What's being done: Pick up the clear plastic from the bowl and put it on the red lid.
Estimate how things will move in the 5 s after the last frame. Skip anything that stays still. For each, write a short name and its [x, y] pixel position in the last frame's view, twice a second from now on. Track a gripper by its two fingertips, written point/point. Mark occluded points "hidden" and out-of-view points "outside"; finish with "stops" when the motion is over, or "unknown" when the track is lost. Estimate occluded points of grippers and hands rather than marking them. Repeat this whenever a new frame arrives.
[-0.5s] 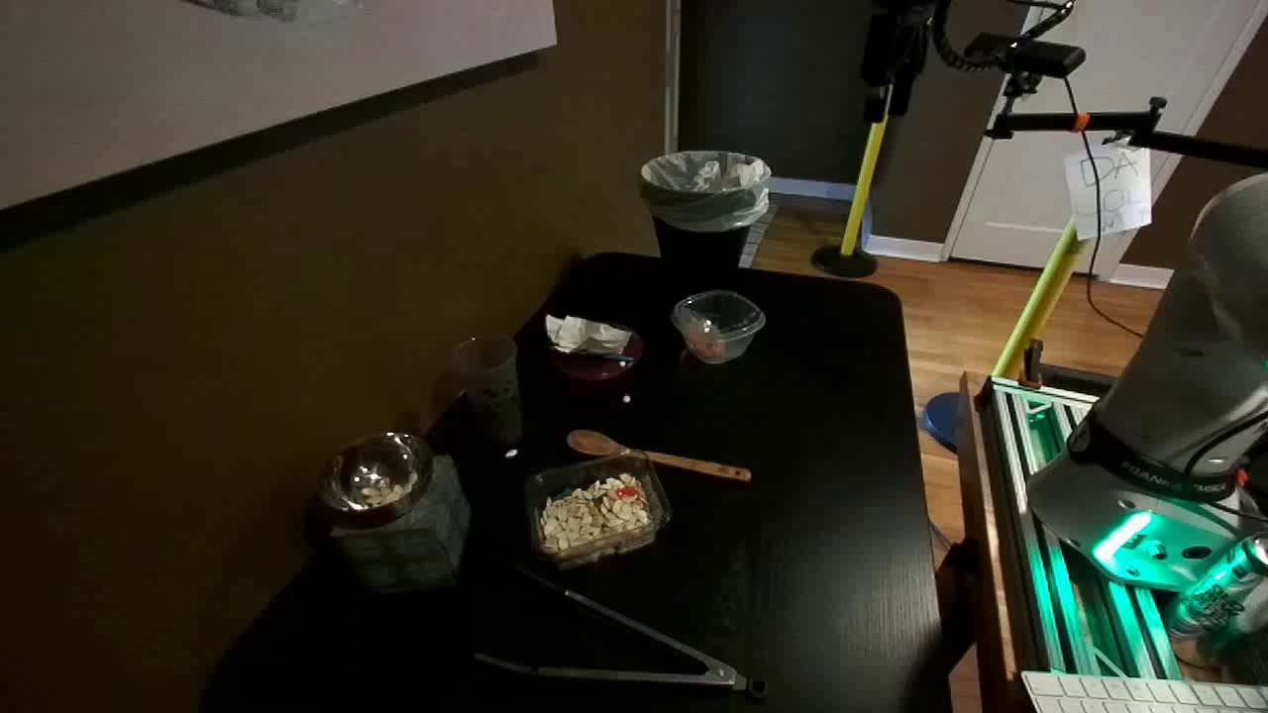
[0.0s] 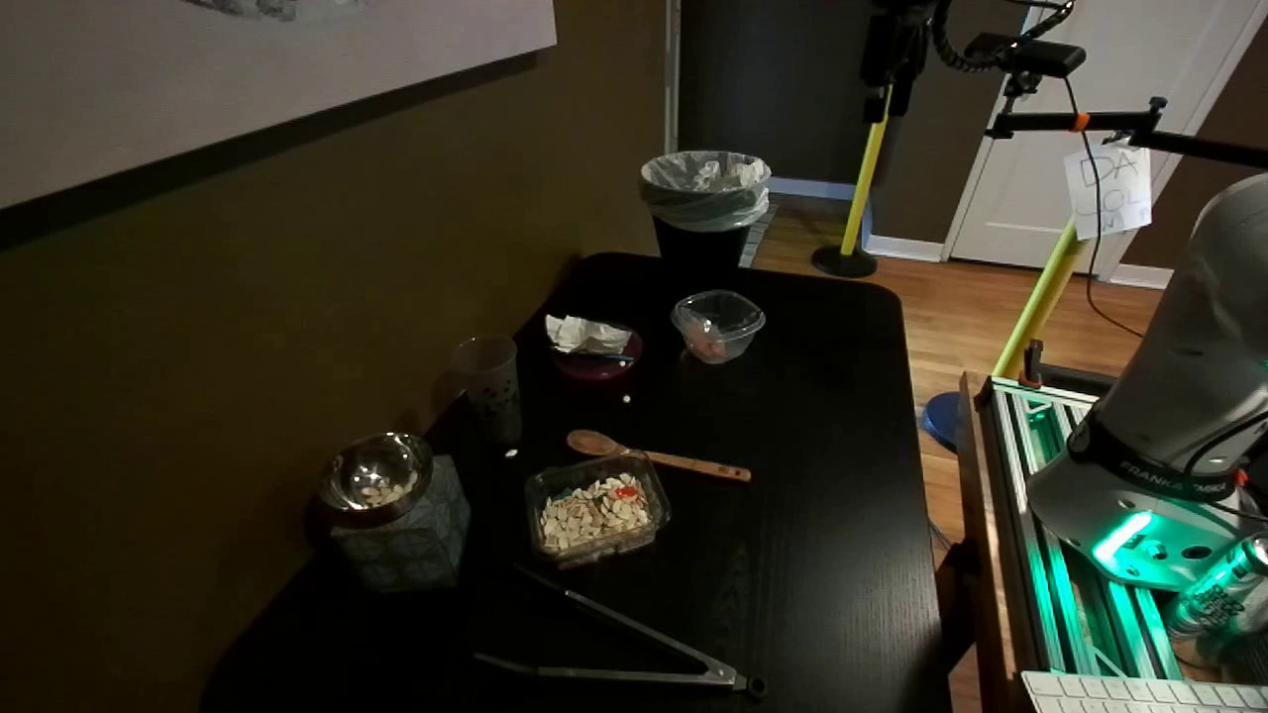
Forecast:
clear plastic bag with orange contents: [701, 335] [701, 335] [701, 335] [701, 335] [701, 335] [701, 335] [701, 335] [703, 335] [700, 326] [711, 302] [703, 288]
gripper: [897, 114]/[875, 123] [835, 193]/[807, 210] [814, 245]/[785, 267] [773, 233]/[741, 251] [735, 275]/[703, 291] [723, 302]/[693, 320] [722, 313]/[699, 327] [706, 321]/[701, 324] [703, 308]/[702, 308] [717, 283]/[717, 284] [711, 260]/[711, 260]

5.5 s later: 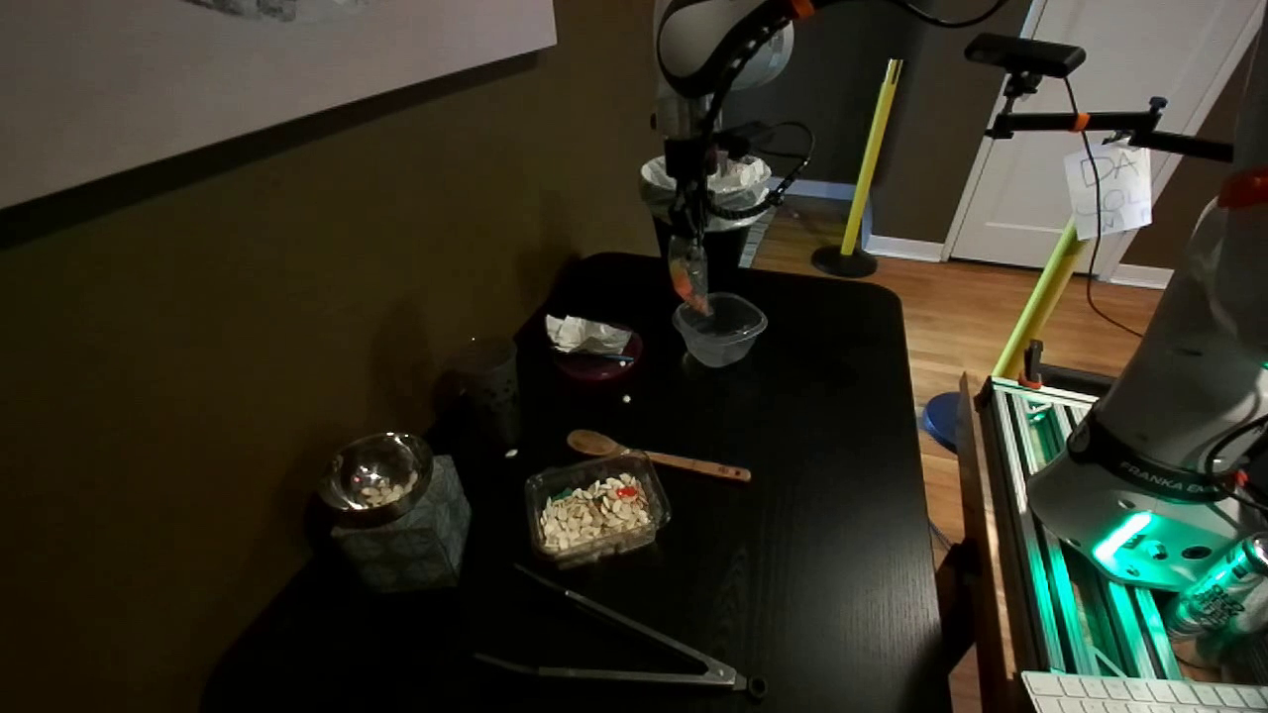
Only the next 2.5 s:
clear plastic bag with orange contents: [689, 275] [669, 274] [614, 286] [599, 323] [600, 330] [602, 337]
gripper: [697, 258]/[697, 258] [678, 257]/[677, 257] [618, 268]/[618, 268] [606, 306]/[606, 306] [619, 323]/[618, 323] [624, 297]/[610, 308]

